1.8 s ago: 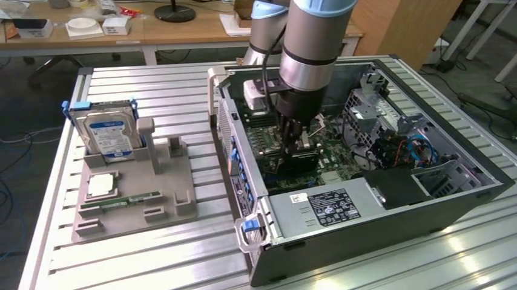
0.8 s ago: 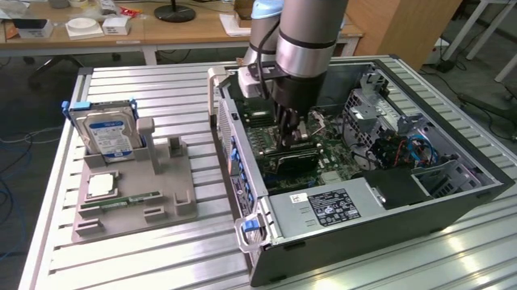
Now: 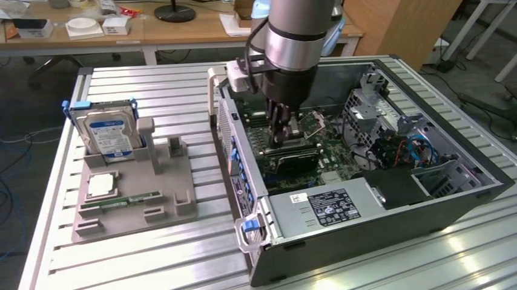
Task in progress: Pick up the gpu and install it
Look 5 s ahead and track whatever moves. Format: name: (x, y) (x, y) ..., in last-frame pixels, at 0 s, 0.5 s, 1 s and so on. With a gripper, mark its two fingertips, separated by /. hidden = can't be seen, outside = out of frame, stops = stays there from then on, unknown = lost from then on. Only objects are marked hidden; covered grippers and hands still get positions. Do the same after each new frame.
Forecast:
gripper: (275, 148)/(275, 148) (267, 148)/(267, 148) (262, 146)/(262, 146) (257, 144)/(257, 144) (255, 144)/(255, 144) (252, 145)/(252, 145) stops

